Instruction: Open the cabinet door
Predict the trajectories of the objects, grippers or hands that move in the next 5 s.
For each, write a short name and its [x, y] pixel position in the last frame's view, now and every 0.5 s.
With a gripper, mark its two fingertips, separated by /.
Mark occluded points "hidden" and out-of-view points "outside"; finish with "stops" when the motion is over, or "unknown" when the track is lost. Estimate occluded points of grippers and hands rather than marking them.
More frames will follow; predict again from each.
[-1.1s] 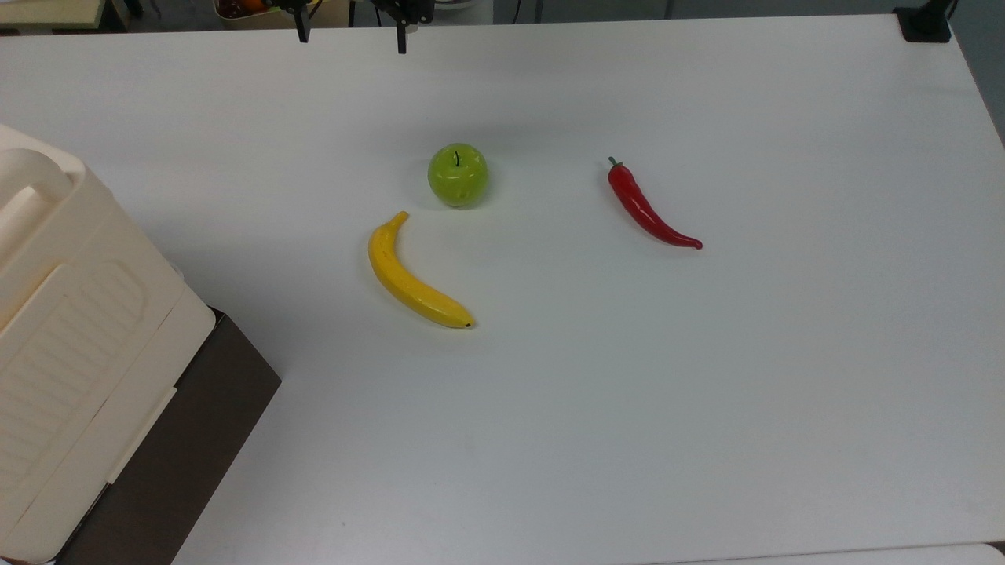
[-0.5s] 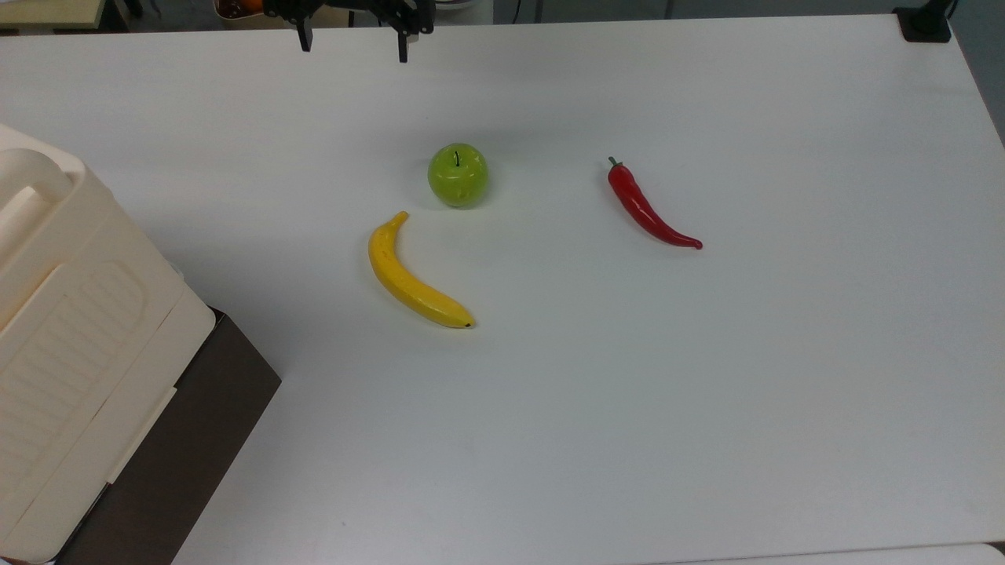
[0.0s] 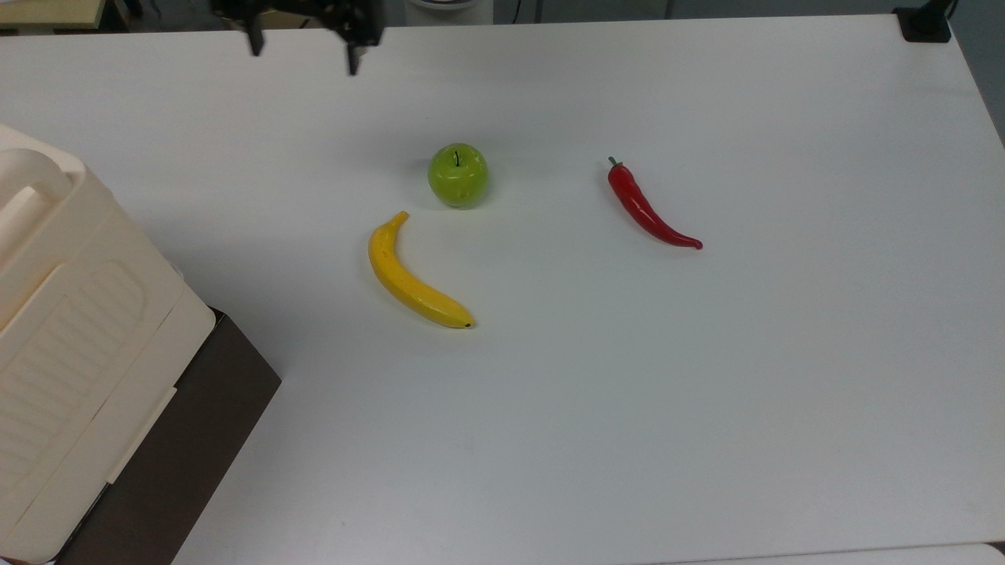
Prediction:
cream plastic cabinet door: hidden hidden hidden hidden hidden hidden hidden hidden [52, 177] [62, 167] [67, 157]
gripper: [262, 53]/[350, 71] [139, 91]/[223, 123] [69, 147]/[149, 190] [63, 180]/[138, 221] [78, 189]/[151, 226] [94, 206]/[138, 229] [116, 219]/[136, 229] [122, 222]/[135, 228] [135, 206]/[148, 212] [148, 185]/[175, 199] [133, 101]/[215, 145]

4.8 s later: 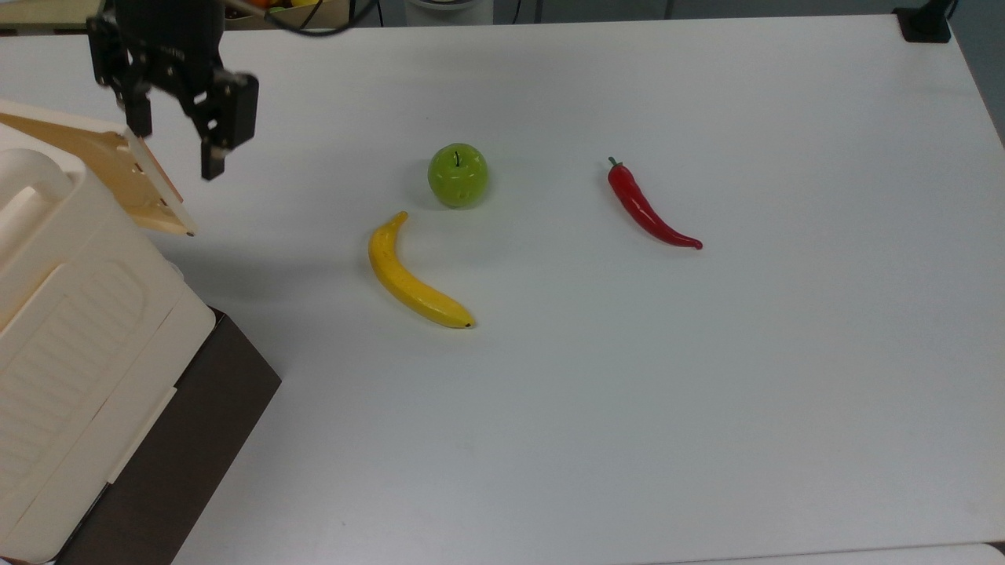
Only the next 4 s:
cream plastic cabinet door: [66, 160] [68, 153] [69, 149] [73, 133] [73, 105] [64, 69] [52, 51] [22, 40] [4, 27]
gripper: [143, 141]/[209, 177] [110, 67]/[196, 112] [57, 64]/[154, 107] [75, 140]/[169, 181] [94, 90]/[183, 135] [131, 61]/[218, 103] [148, 46]/[227, 84] [110, 30]/[186, 65] [191, 47]/[272, 70]

